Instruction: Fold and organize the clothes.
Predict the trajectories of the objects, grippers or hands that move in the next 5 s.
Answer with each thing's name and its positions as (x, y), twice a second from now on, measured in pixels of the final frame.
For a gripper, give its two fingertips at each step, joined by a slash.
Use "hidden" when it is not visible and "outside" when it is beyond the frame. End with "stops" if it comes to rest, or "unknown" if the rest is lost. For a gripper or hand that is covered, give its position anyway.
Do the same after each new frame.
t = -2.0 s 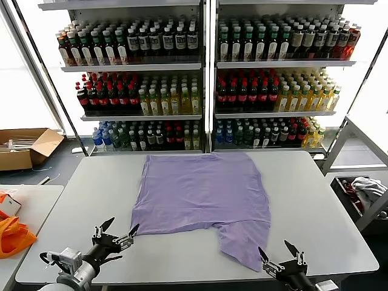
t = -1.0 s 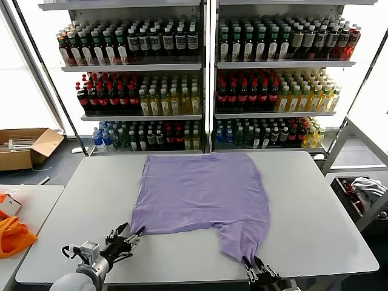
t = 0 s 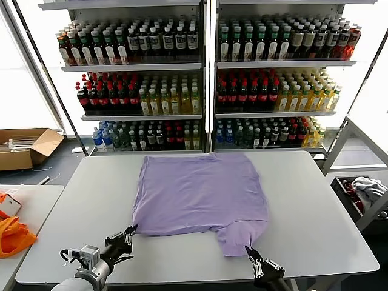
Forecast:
purple T-shirt: (203, 198) (202, 209) (204, 214) (204, 205) (203, 197) (203, 195) (203, 195) (204, 197) (204, 198) (204, 202) (201, 216)
robot's left gripper: (134, 225)/(136, 225) (131, 231)/(132, 231) (132, 243)/(133, 243) (132, 222)/(133, 223) (133, 206)/(135, 207) (128, 198)/(137, 200) (123, 207)/(143, 211) (128, 216)/(148, 219) (135, 217)/(144, 218) (135, 223)/(136, 223) (124, 240)/(125, 240)
robot's right gripper: (248, 247)/(246, 247) (259, 262)/(257, 263) (267, 256)/(265, 256) (266, 219)/(265, 219) (258, 190)/(256, 190) (253, 180)/(243, 183) (276, 200)/(255, 203) (269, 219)/(259, 220) (266, 223)/(264, 223) (267, 225)/(265, 225) (271, 239)/(269, 239)

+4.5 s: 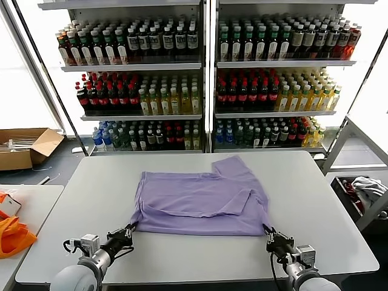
purple T-shirt: (204, 202) (201, 216) (199, 228) (199, 230) (199, 230) (199, 230) (199, 230) (199, 230) (197, 232) (196, 234) (195, 244)
robot's left gripper: (135, 223)/(136, 223) (124, 240)/(125, 240) (112, 256)/(118, 256) (95, 232)/(116, 233) (110, 201)/(130, 204) (123, 192)/(142, 196) (133, 194)/(146, 197) (140, 196)/(143, 197) (138, 192)/(139, 192) (129, 202)/(130, 203) (127, 228)/(128, 229)
robot's right gripper: (267, 225)/(265, 225) (271, 239)/(269, 239) (277, 247)/(266, 249) (289, 210)/(266, 216) (264, 176)/(246, 183) (249, 171)/(233, 178) (236, 176)/(226, 180) (228, 178)/(226, 178) (226, 171)/(225, 172) (246, 184)/(245, 184) (253, 218)/(252, 219)

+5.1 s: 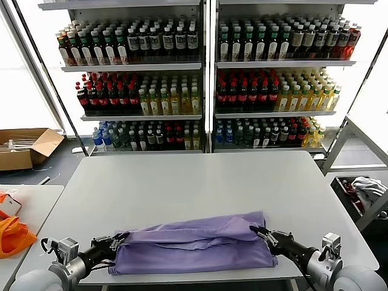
purple T-shirt: (195, 246) (195, 246) (195, 246) (195, 246) (194, 246) (182, 243) (158, 237) (135, 231) (141, 232) (148, 234) (149, 234)
robot's left gripper: (126, 233)/(128, 233) (116, 229)/(126, 233) (103, 231)/(128, 233) (108, 246)/(129, 243) (120, 247)/(126, 246) (104, 233)/(106, 233) (47, 200)/(49, 200) (103, 191)/(105, 191) (143, 212)/(145, 212) (163, 216)/(165, 216) (162, 213)/(174, 213)
robot's right gripper: (253, 225)/(251, 226) (262, 232)/(253, 237) (291, 214)/(268, 222) (303, 210)/(278, 216) (308, 207)/(282, 212) (312, 203)/(285, 207) (314, 202)/(287, 206) (315, 204)/(288, 208) (317, 208)/(290, 212) (314, 209)/(287, 213) (312, 208)/(285, 212)

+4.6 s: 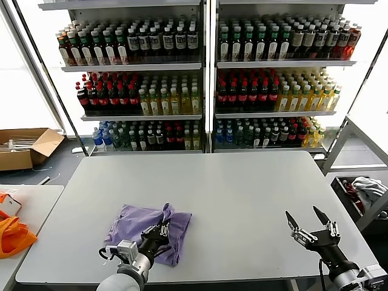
purple T-shirt: (149, 234) (149, 234) (149, 234) (149, 234) (151, 235) (151, 234) (106, 223) (70, 214) (124, 227) (167, 226) (183, 222)
robot's left gripper: (166, 217)/(168, 217) (158, 212)/(173, 212) (117, 207)/(140, 205) (107, 216)/(129, 213) (115, 225)/(132, 221) (126, 222)/(130, 221) (92, 211)/(94, 211) (38, 190)/(40, 190) (135, 216)/(136, 216) (191, 213)/(192, 212) (185, 194)/(196, 189)
robot's right gripper: (314, 209)/(287, 213) (311, 207)/(284, 211) (307, 208)/(281, 212) (310, 212)/(283, 216) (311, 214)/(284, 218) (315, 211)/(287, 215) (313, 207)/(285, 211) (309, 206)/(282, 210) (313, 205)/(286, 209) (299, 208)/(273, 212) (256, 215)/(234, 218)

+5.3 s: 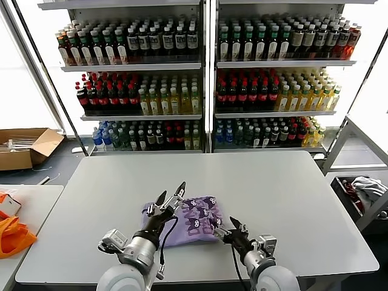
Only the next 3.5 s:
purple T-shirt: (182, 222) (192, 223) (202, 225) (209, 226) (212, 227) stops
robot's left gripper: (170, 192)/(186, 185) (155, 197)/(173, 189) (143, 196)/(162, 188) (140, 197)/(159, 188) (139, 197)/(158, 189) (135, 198)/(156, 191) (139, 197)/(161, 193) (128, 192)/(151, 192)
robot's right gripper: (234, 218)/(213, 220) (209, 221)/(198, 221) (213, 223)/(211, 223) (247, 222)/(243, 223) (273, 208)/(254, 210) (239, 210)/(216, 216) (245, 202)/(221, 208) (308, 183)/(280, 186)

